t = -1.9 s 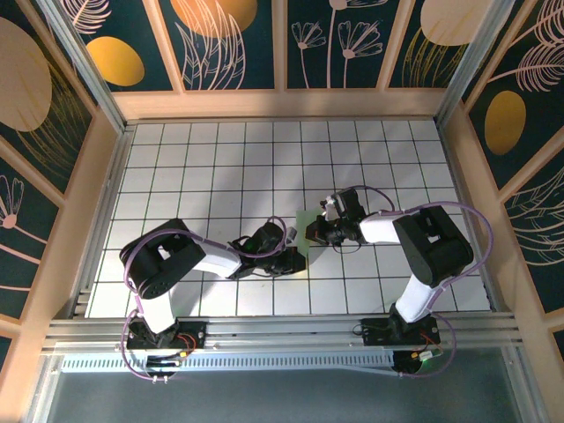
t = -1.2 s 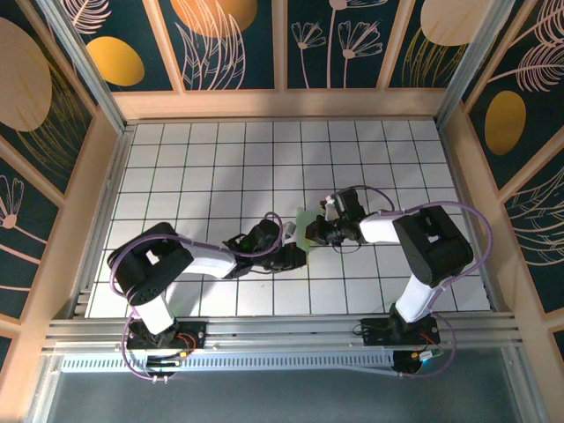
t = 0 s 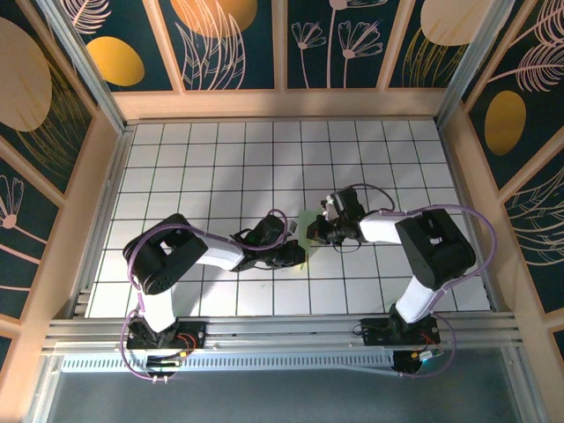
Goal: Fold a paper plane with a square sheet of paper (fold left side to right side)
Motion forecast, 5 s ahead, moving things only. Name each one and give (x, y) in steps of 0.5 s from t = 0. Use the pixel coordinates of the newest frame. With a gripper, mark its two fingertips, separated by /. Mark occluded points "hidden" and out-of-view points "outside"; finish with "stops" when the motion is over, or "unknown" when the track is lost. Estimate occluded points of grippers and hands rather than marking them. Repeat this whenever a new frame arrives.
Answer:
robot's left gripper: (305, 259)/(305, 259) (305, 259)/(305, 259) (304, 258)/(304, 258) (310, 249)/(310, 249) (309, 253)/(310, 253) (308, 258)/(308, 258) (305, 264)/(306, 264) (304, 270)/(304, 270) (297, 266)/(298, 266) (312, 251)/(312, 251) (311, 247)/(311, 247)

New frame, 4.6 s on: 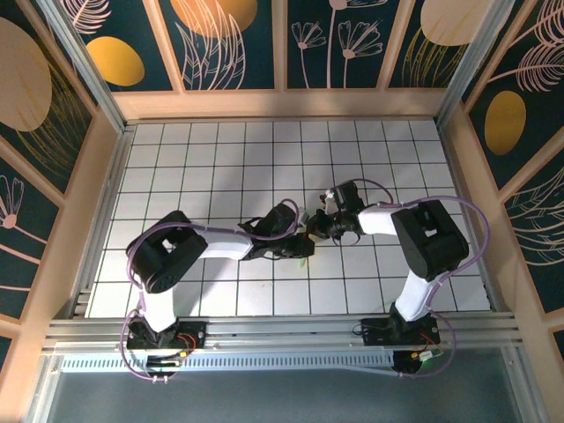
green paper plane: (307, 234) (307, 234) (307, 234) (307, 233) (307, 232) (307, 232) (306, 231) (305, 223) (296, 226) (287, 230) (281, 233)
robot's left gripper: (313, 251)/(313, 251) (312, 246)/(312, 246) (311, 248)/(311, 248) (302, 269)/(302, 269) (279, 240)/(287, 240) (252, 230)/(266, 228) (247, 232)/(261, 229) (239, 227)/(257, 223) (225, 226)/(244, 218) (222, 229)/(241, 220) (222, 231)/(243, 222)
robot's right gripper: (306, 232)/(307, 232) (306, 232)/(306, 232) (306, 232)/(306, 232) (306, 231)/(306, 231) (307, 208)/(319, 211) (300, 224)/(319, 224) (307, 227)/(318, 226) (315, 217)/(315, 217) (292, 217)/(292, 217) (286, 231)/(286, 231) (287, 229)/(292, 230)

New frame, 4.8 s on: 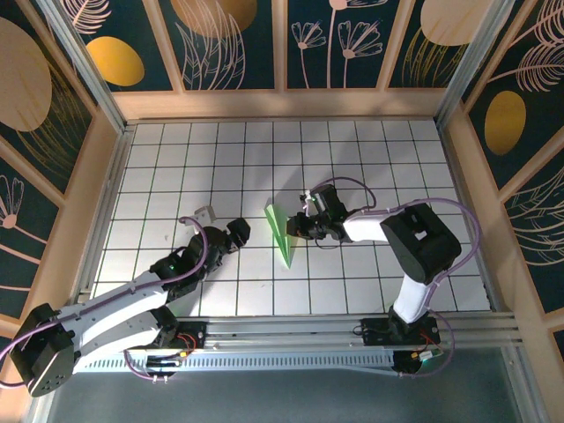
green paper plane: (281, 233) (281, 233) (281, 233) (281, 233) (282, 233) (282, 233) (280, 231) (286, 219) (303, 195) (312, 185) (311, 183)
robot's left gripper: (222, 231)/(243, 222) (221, 231)/(243, 221) (219, 230)/(241, 219) (219, 230)/(241, 219) (218, 231)/(241, 220) (217, 232)/(240, 221) stops
robot's right gripper: (287, 230)/(290, 231) (291, 220)/(302, 221) (277, 233)/(291, 231) (275, 238)/(288, 236) (280, 238)/(286, 237) (281, 242)/(286, 241) (280, 243)/(283, 243) (286, 218)/(286, 217) (308, 191)/(308, 191) (313, 193)/(313, 193) (309, 193)/(317, 193)

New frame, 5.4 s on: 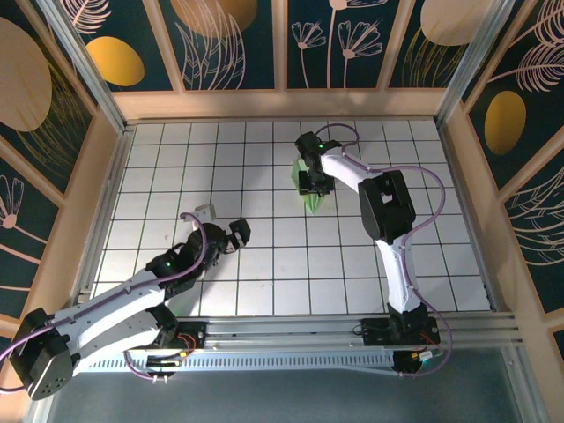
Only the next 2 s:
robot's left gripper: (214, 231)/(242, 223) (206, 219)/(233, 208) (152, 207)/(181, 194) (139, 207)/(170, 195) (146, 204)/(177, 195)
robot's right gripper: (306, 193)/(318, 193) (307, 185)/(325, 185) (373, 183)/(404, 193) (385, 197)/(415, 205) (383, 192)/(412, 197)

